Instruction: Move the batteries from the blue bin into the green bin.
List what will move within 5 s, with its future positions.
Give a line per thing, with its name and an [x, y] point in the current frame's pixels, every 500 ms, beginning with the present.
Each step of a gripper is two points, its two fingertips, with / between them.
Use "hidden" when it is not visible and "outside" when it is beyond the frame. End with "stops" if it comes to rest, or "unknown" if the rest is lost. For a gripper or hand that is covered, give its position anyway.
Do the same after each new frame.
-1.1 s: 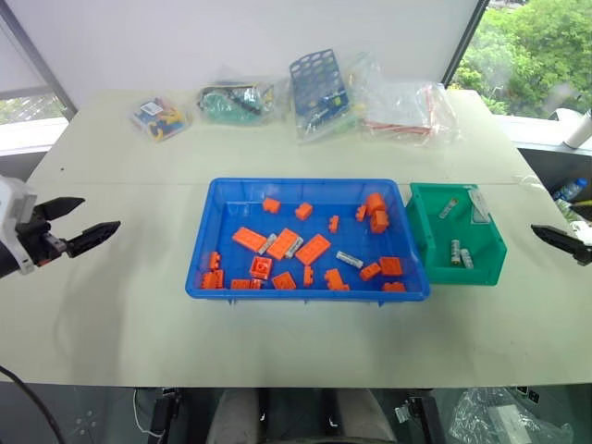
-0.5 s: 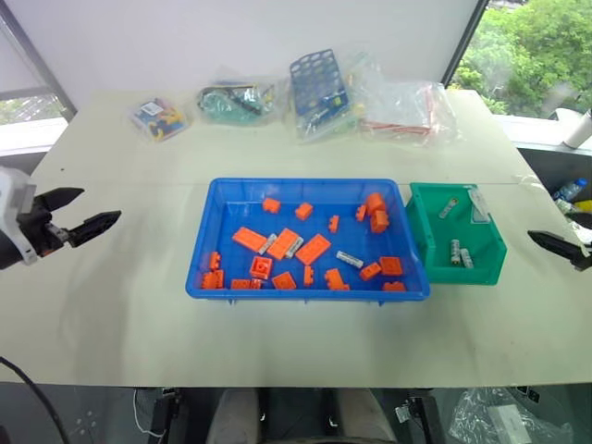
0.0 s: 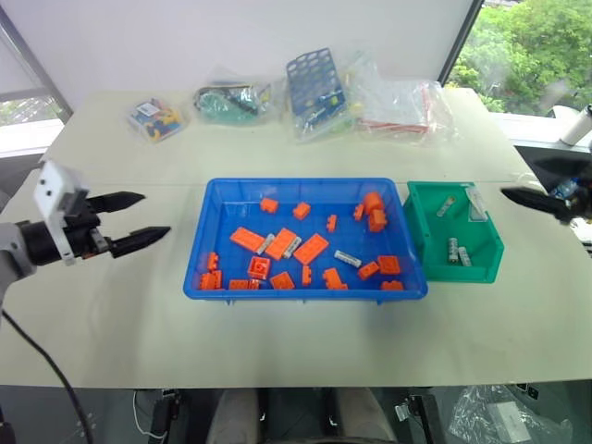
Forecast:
grey AA battery: [265, 244] [265, 244] [265, 246] [260, 249] [255, 251] [256, 251] [254, 250] [251, 238] [342, 199] [450, 213] [447, 247]
long orange brick: [247, 240] [247, 240] [242, 234] [231, 230] [224, 226] [232, 223] stops
left gripper: [145, 196]/[171, 228] [193, 220]/[204, 266] [190, 219]/[201, 263] [188, 212]/[201, 256] [187, 207]/[202, 250] [191, 206]/[206, 249] [191, 202]/[206, 246] [193, 202]/[208, 244] [204, 204]/[219, 246] [215, 204]/[230, 246] [219, 202]/[233, 245]
right gripper: [534, 163]/[500, 191] [309, 172]/[295, 209] [272, 200]/[261, 228] [247, 211]/[241, 233] [232, 218]/[228, 237] [250, 215]/[244, 240] [258, 231]/[256, 255] [257, 232]/[255, 243] [348, 197]/[342, 207] [443, 180]/[430, 191] [390, 177]/[372, 195]

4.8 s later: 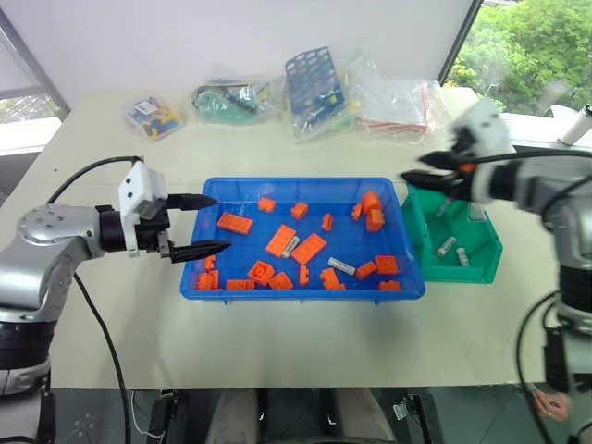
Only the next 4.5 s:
grey AA battery: [446, 246] [449, 248] [452, 250] [452, 249] [452, 249] [451, 249] hidden hidden [462, 253] [457, 251]
grey AA battery: [291, 247] [292, 247] [293, 247] [352, 244] [411, 241] [447, 240] hidden hidden [457, 244] [452, 241]
grey AA battery: [342, 266] [344, 267] [345, 267] [344, 267] [344, 267] [343, 266] [344, 266] [344, 266] [414, 197] [443, 222]
left gripper: [217, 201]/[232, 243] [220, 204]/[235, 247] [224, 205]/[238, 249] [237, 204]/[248, 248] [250, 203]/[259, 248] [258, 201]/[266, 247] [258, 199]/[266, 245] [258, 196]/[266, 243] [248, 198]/[258, 242] [231, 188]/[241, 228]
right gripper: [418, 159]/[400, 175] [347, 204]/[331, 225] [291, 241]/[276, 264] [355, 210]/[332, 232] [419, 179]/[389, 201] [420, 169]/[393, 193] [380, 214]/[365, 231] [339, 258]/[338, 270] [413, 193]/[406, 202] [466, 182]/[447, 199]

